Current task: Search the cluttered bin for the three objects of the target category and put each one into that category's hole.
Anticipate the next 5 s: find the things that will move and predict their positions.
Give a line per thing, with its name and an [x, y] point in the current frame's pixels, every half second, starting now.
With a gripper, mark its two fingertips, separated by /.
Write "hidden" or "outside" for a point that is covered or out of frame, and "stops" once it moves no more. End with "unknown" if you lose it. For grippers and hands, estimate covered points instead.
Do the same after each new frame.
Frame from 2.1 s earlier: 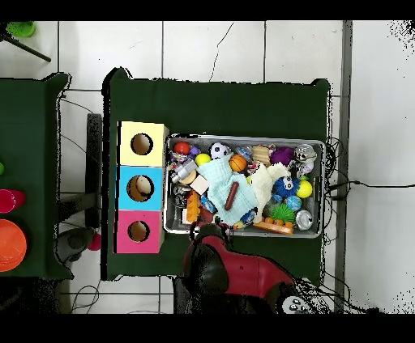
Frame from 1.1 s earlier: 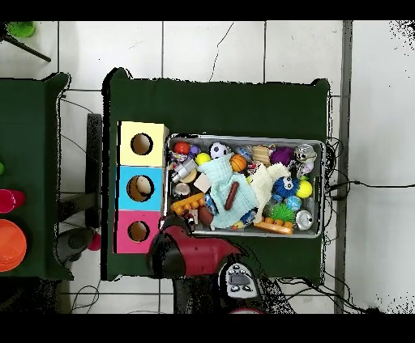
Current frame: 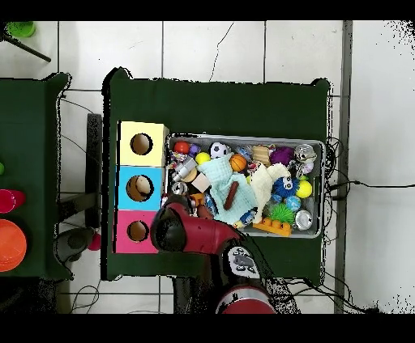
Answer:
crumpled multicolored paper ball: [178, 160] [178, 160] [178, 160] [180, 161] [181, 161] [181, 161] [181, 160] [181, 159] [182, 158] [179, 153] [176, 147]
gripper: [175, 192]/[188, 192] [172, 184]/[184, 185] [170, 174]/[183, 175] [170, 159]/[183, 161] [172, 155]/[185, 156] [176, 156]/[188, 157] [178, 156]/[190, 158] [187, 156]/[187, 156] [189, 155]/[189, 155] [185, 151]/[185, 151] [182, 145]/[182, 145]

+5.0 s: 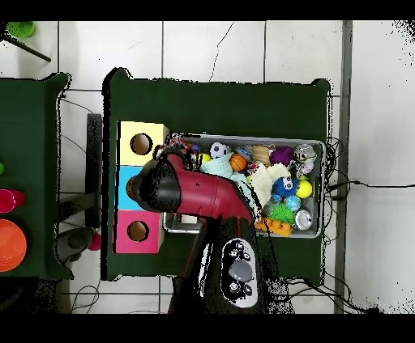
crumpled multicolored paper ball: [176, 147] [168, 139] [156, 138] [143, 143] [134, 152] [132, 153] [135, 152] [141, 144] [143, 142] stops
gripper: [182, 145]/[182, 145] [176, 138]/[176, 138] [165, 135]/[165, 135] [153, 142]/[153, 142] [139, 151]/[139, 151] [136, 153]/[136, 153] [140, 152]/[140, 152] [148, 143]/[148, 143] [150, 141]/[150, 141] stops

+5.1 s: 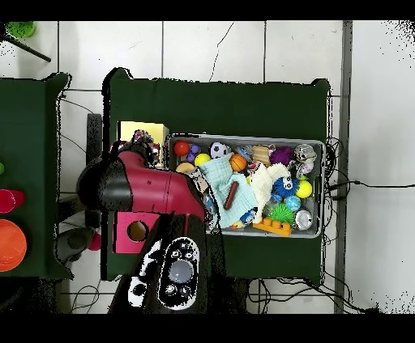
crumpled multicolored paper ball: [141, 139] [138, 137] [137, 129] [141, 130] [146, 133] [147, 136] [146, 140] [144, 140] stops
gripper: [149, 139]/[149, 139] [143, 138]/[143, 138] [141, 130]/[141, 130] [145, 129]/[145, 129] [151, 131]/[151, 131] [153, 134]/[153, 134] [152, 137]/[152, 137] [148, 138]/[148, 138] [146, 138]/[146, 138] [142, 138]/[150, 138] [138, 139]/[152, 140]

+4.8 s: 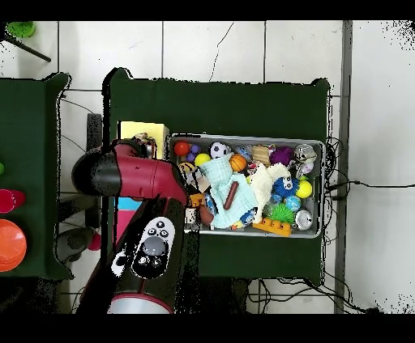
gripper: [139, 139]/[152, 140] [134, 148]/[148, 149] [128, 149]/[143, 150] [131, 145]/[134, 145] [133, 144]/[133, 144] [137, 137]/[137, 137] [141, 132]/[141, 132] [147, 131]/[147, 131] [151, 130]/[151, 130] [154, 135]/[154, 135] [154, 134]/[154, 134]

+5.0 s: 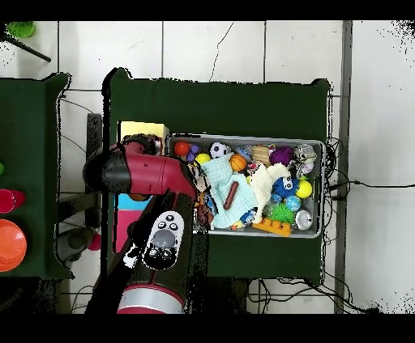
gripper: [154, 134]/[154, 134] [154, 134]/[154, 134] [153, 134]/[153, 134] [153, 134]/[153, 134] [153, 134]/[153, 134] [150, 138]/[150, 138] [142, 142]/[142, 142] [148, 142]/[148, 142] [149, 146]/[149, 146] [148, 147]/[148, 147] [137, 153]/[137, 153]

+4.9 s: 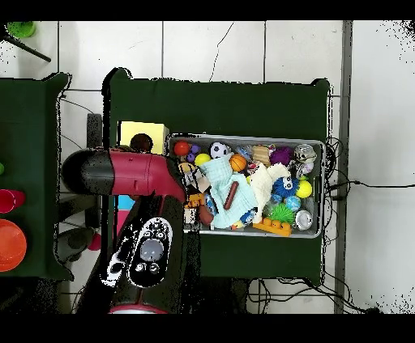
gripper: [140, 153]/[140, 153] [139, 148]/[139, 148] [168, 141]/[168, 141] [188, 139]/[188, 139] [195, 143]/[195, 143] [202, 139]/[202, 139] [214, 133]/[214, 133] [239, 135]/[239, 135] [254, 134]/[254, 134] [238, 140]/[238, 140] [234, 141]/[234, 141]

